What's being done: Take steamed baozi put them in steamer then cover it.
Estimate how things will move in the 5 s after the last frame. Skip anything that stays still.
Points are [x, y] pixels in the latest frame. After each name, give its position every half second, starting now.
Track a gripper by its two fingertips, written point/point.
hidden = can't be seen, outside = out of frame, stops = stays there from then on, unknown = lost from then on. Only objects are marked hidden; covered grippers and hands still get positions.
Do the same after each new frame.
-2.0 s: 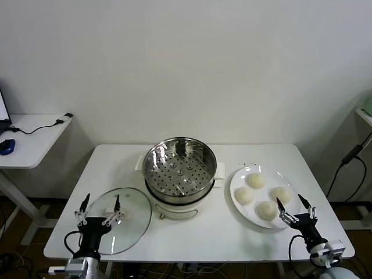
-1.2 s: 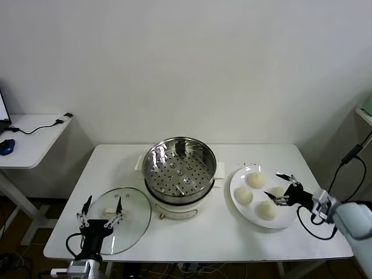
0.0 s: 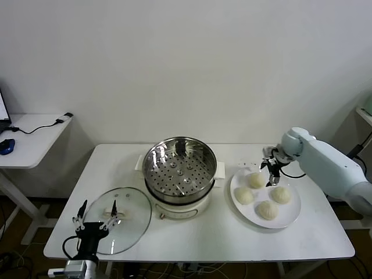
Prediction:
white baozi: [256, 181] [256, 181] [256, 180] [252, 169] [227, 143] [208, 139] [193, 149] [181, 157] stops
robot's left gripper: [86, 201]/[113, 201] [85, 203]/[112, 202] [85, 204]/[112, 204] [85, 206]/[112, 206] [85, 208]/[113, 208] [84, 210]/[112, 209] [85, 210]/[113, 210] [87, 211]/[114, 210] [85, 212]/[113, 211] [84, 210]/[112, 209] [81, 213]/[109, 212]
robot's right gripper: [260, 169]/[265, 187] [257, 172]/[261, 188] [256, 173]/[260, 187] [250, 158]/[256, 171] [218, 128]/[231, 139] [181, 134]/[198, 138] [172, 151]/[189, 152] [172, 155]/[191, 157] [178, 141]/[198, 146] [213, 129]/[225, 147] [240, 158]/[246, 177]

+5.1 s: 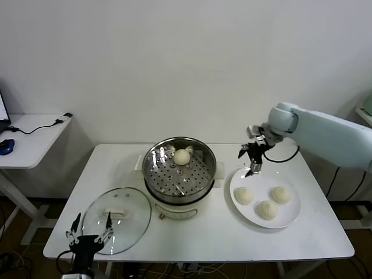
white baozi: [244, 196] [244, 196] [244, 196] [243, 195] [242, 181] [228, 151] [197, 144] [171, 158] [165, 170] [164, 173] [164, 173]
robot's right gripper: [242, 164]/[248, 183] [246, 182]/[251, 200] [245, 188]/[249, 205] [244, 187]/[247, 202] [244, 174]/[247, 189] [230, 135]/[232, 150] [188, 134]/[191, 150] [170, 154]/[172, 170] [167, 163]/[169, 181] [173, 155]/[176, 174] [220, 147]/[226, 167]

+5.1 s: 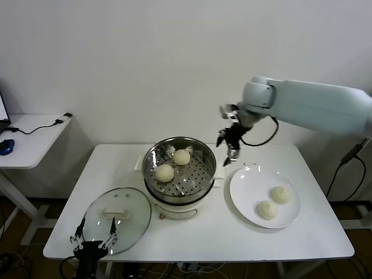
white baozi: [267, 210] [267, 210] [267, 210] [267, 210] [264, 197] [246, 164] [211, 144] [189, 173] [181, 186] stops
robot's left gripper: [85, 219]/[113, 218] [84, 222]/[112, 221] [84, 224]/[112, 223] [83, 225]/[111, 224] [83, 225]/[111, 224] [84, 224]/[112, 223] [84, 223]/[112, 222] [83, 227]/[111, 226] [83, 229]/[111, 227] [85, 228]/[113, 226] [85, 225]/[113, 224]
robot's right gripper: [227, 149]/[233, 169] [262, 177]/[269, 197] [266, 196]/[273, 216] [265, 201]/[271, 219] [260, 191]/[267, 207] [238, 146]/[254, 158] [195, 144]/[214, 148] [175, 178]/[195, 177] [170, 189]/[193, 187] [173, 172]/[197, 173] [218, 142]/[233, 159]

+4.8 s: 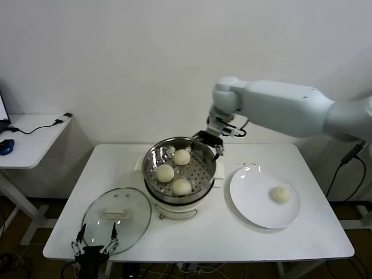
white baozi: [281, 195] [281, 195] [281, 195] [281, 195] [280, 195] [267, 173] [230, 139] [220, 150] [209, 160] [199, 170] [199, 170]
robot's left gripper: [85, 224]/[113, 223] [83, 228]/[111, 227] [81, 230]/[110, 229] [82, 231]/[111, 230] [82, 232]/[111, 231] [86, 229]/[114, 228] [91, 226]/[119, 226] stops
robot's right gripper: [198, 147]/[218, 160] [255, 153]/[264, 172] [278, 176]/[284, 195] [281, 185]/[286, 203] [278, 187]/[282, 203] [264, 163]/[266, 177] [227, 133]/[229, 148] [202, 143]/[205, 158] [200, 160]/[203, 175] [198, 157]/[201, 175] [201, 143]/[204, 162]

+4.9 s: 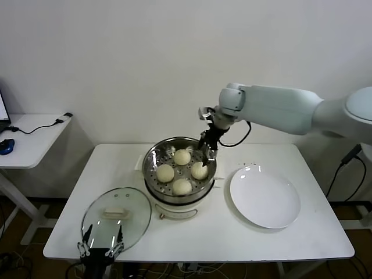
glass lid with white handle: [117, 221] [117, 221] [117, 221] [117, 221] [117, 221] [117, 221] [117, 221] [115, 220] [105, 216] [85, 205] [96, 181]
robot's left gripper: [92, 225]/[120, 226] [87, 221]/[115, 222] [83, 216]/[111, 218] [87, 206]/[108, 218] [107, 206]/[115, 221] [112, 201]/[117, 214] [112, 194]/[116, 207] [116, 198]/[117, 203] [109, 197]/[109, 198] [86, 184]/[87, 185] [90, 159]/[91, 160]
robot's right gripper: [200, 146]/[204, 165] [199, 132]/[197, 152] [217, 126]/[205, 141] [245, 140]/[229, 150] [273, 162]/[255, 169] [283, 172]/[265, 178] [284, 177]/[266, 183] [285, 180]/[267, 186] [287, 181]/[269, 186] [286, 179]/[268, 185] [283, 177]/[265, 183]

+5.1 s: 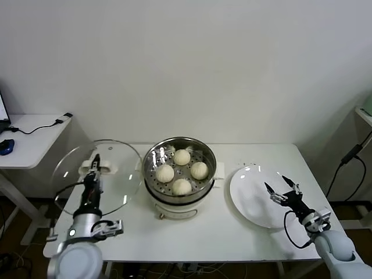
glass lid with white handle: [97, 178] [140, 165] [171, 163] [180, 165] stops
robot's left gripper: [94, 156]/[95, 157] [136, 140]/[137, 142] [169, 139]/[169, 141] [178, 143]/[178, 145] [179, 145]/[179, 146] [178, 146]/[179, 147] [177, 147]/[177, 148] [175, 144]/[176, 154] [165, 142]/[170, 159] [140, 148]/[155, 164] [102, 174]/[128, 182]
robot's right gripper: [282, 177]/[265, 183] [284, 176]/[266, 182] [291, 178]/[273, 184] [294, 180]/[276, 185] stops

